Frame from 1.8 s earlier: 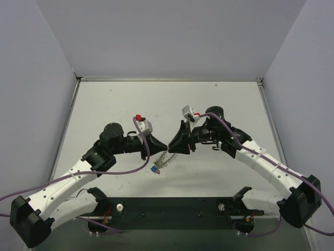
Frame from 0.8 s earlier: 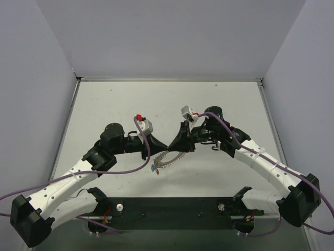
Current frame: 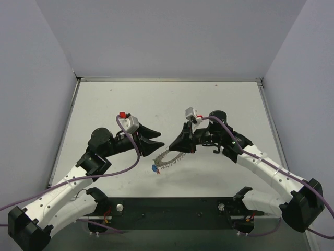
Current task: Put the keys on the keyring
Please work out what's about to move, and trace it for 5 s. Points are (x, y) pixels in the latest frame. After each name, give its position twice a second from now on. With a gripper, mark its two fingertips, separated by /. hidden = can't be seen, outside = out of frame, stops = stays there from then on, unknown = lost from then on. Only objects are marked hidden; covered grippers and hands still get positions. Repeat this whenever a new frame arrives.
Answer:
metal keyring disc with small rings: (170, 157) (169, 153) (168, 149) (167, 151) (164, 152) (162, 153) (164, 155) (163, 154) (165, 157) (166, 161) (166, 164)
key with blue tag: (154, 168) (153, 164) (153, 161) (153, 164) (151, 164) (151, 164) (152, 167) (152, 167) (156, 169) (157, 178) (158, 180)
key with red tag: (158, 171) (156, 167) (156, 164) (157, 167) (155, 166) (154, 166) (155, 170) (155, 169) (160, 171) (167, 171) (168, 171)
robot's left gripper: (161, 134)/(164, 143) (163, 136)/(165, 143) (166, 140)/(167, 146) (166, 140)/(167, 147) (152, 136)/(157, 142) (152, 139)/(156, 143) (159, 144)/(162, 149) (159, 144)/(161, 148) (155, 141)/(158, 145) stops
robot's right gripper: (169, 148)/(169, 146) (171, 141)/(171, 139) (168, 137)/(169, 135) (166, 135)/(166, 133) (162, 141)/(162, 141) (162, 143)/(162, 142) (162, 144)/(162, 143) (162, 145)/(163, 144) (162, 150)/(162, 148) (170, 163)/(171, 162) (175, 168)/(175, 166)

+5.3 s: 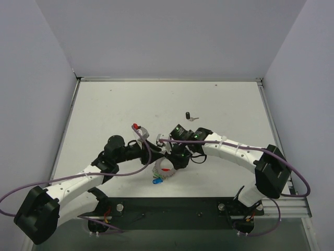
metal keyring disc with small rings: (165, 167) (165, 164) (166, 162) (166, 161) (168, 162) (170, 162) (172, 162) (172, 163) (169, 163) stops
key with blue tag: (158, 181) (160, 181) (165, 182) (168, 183) (167, 183) (169, 182) (171, 182) (171, 183) (168, 183) (165, 181) (164, 181)
key with red tag: (165, 170) hidden hidden hidden (171, 172) (172, 173) (175, 175) (176, 177) (173, 178) stops
key with green tag: (157, 177) (159, 177) (162, 178) (164, 178) (164, 178) (165, 178) (167, 178) (168, 179) hidden hidden hidden
robot's left gripper: (161, 149)/(164, 154) (167, 157)/(168, 162) (170, 160)/(171, 165) (171, 159)/(172, 164) (174, 159)/(174, 162) (175, 161)/(175, 161) (173, 160)/(173, 160) (170, 163)/(170, 163) (167, 164)/(167, 164) stops
robot's right gripper: (176, 169)/(177, 167) (174, 165)/(175, 163) (174, 163)/(175, 161) (173, 161)/(173, 159) (173, 161)/(174, 159) (174, 161)/(174, 159) (176, 156)/(182, 143) (178, 150)/(189, 136) (178, 150)/(187, 139) (171, 150)/(175, 145) (171, 152)/(174, 150)

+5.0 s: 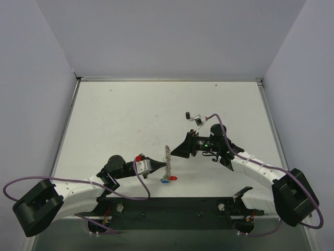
metal keyring disc with small rings: (168, 162) (167, 162) (167, 162) (167, 162) (166, 162) (166, 160) (166, 159) (166, 158) (165, 154) (165, 155) (165, 160)
key with blue tag: (164, 181) (164, 180) (164, 180) (164, 179) (164, 179) hidden (154, 180) (154, 180) (155, 175) (155, 177) (151, 177)
key with red tag: (173, 178) (173, 178) (173, 178) (173, 178) (172, 177) (168, 172) hidden hidden (162, 167) hidden (160, 166)
robot's left gripper: (167, 164)/(167, 164) (166, 164)/(166, 164) (166, 164)/(166, 164) (166, 163)/(166, 163) (166, 165)/(166, 165) (169, 169)/(169, 169) (170, 171)/(170, 171) (171, 168)/(171, 168) (168, 162)/(168, 162) (170, 164)/(170, 165) (169, 145)/(178, 157)
robot's right gripper: (171, 153)/(174, 150) (169, 153)/(171, 152) (168, 156)/(170, 155) (167, 158)/(168, 157) (167, 160)/(169, 159) (173, 160)/(178, 158) (178, 164)/(185, 162) (177, 167)/(182, 166) (175, 162)/(180, 160) (178, 158)/(185, 156) (183, 159)/(195, 156)

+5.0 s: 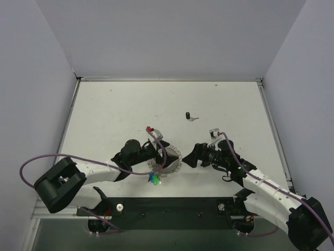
robot's left gripper: (169, 145)/(178, 157) (162, 151)/(172, 159) (158, 151)/(167, 156) (153, 149)/(164, 153) (153, 149)/(163, 153) (155, 151)/(164, 156) (161, 156)/(169, 161) (162, 156)/(169, 162) (161, 157)/(168, 163) (159, 155)/(166, 160) (148, 147)/(155, 149)
robot's right gripper: (183, 159)/(195, 156) (180, 166)/(190, 163) (179, 166)/(189, 164) (179, 158)/(190, 157) (180, 160)/(189, 159) (174, 168)/(181, 166) (173, 171)/(179, 170) (174, 171)/(178, 170) (176, 167)/(177, 166) (171, 168)/(176, 164) (162, 180)/(171, 169)

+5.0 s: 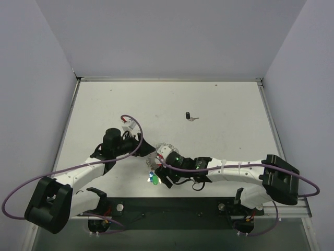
key with blue tag: (151, 177) (151, 176) (150, 174) (152, 173) (152, 173) (153, 172) (154, 176) (154, 177) (156, 177) (158, 178) (159, 180)
robot's left gripper: (148, 147)/(155, 149) (147, 149)/(154, 150) (147, 150)/(154, 152) (147, 150)/(154, 152) (158, 156)/(162, 161) (163, 155)/(165, 161) (166, 155)/(167, 159) (168, 158)/(168, 162) (167, 160)/(168, 163) stops
robot's right gripper: (162, 180)/(171, 170) (163, 178)/(169, 170) (167, 170)/(170, 168) (170, 168)/(172, 166) (170, 165)/(172, 164) (168, 163)/(169, 162) (169, 166)/(170, 165) (170, 165)/(170, 164) (170, 164)/(171, 163) (170, 164)/(171, 163) (177, 153)/(189, 143)

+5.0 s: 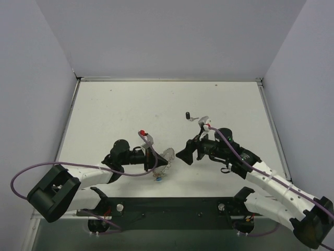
metal keyring disc with small rings: (164, 162) (167, 169) (169, 169) (171, 163) (154, 153) (150, 161) (150, 161) (149, 161) stops
key with black tag: (190, 117) (190, 117) (190, 117) hidden hidden hidden hidden hidden (186, 126) (183, 129) hidden
key with blue tag: (159, 179) (161, 186) (161, 185) (167, 177) hidden (159, 164) (159, 170) (159, 171) stops
key with red tag: hidden hidden (166, 185) (172, 181) (160, 168) (150, 166) hidden hidden hidden hidden hidden
robot's left gripper: (168, 162)/(168, 162) (166, 169)/(166, 169) (165, 166)/(165, 166) (159, 158)/(159, 158) (151, 148)/(151, 148) (152, 152)/(152, 152) (153, 152)/(153, 152) (153, 152)/(153, 152) (154, 155)/(154, 155) stops
robot's right gripper: (176, 154)/(187, 144) (183, 146)/(196, 140) (185, 139)/(200, 136) (185, 119)/(199, 119) (185, 120)/(196, 118) (186, 122)/(193, 120) (187, 120)/(193, 119) (186, 120)/(188, 119) (184, 123)/(186, 123) (178, 129)/(184, 127) (174, 129)/(182, 126)

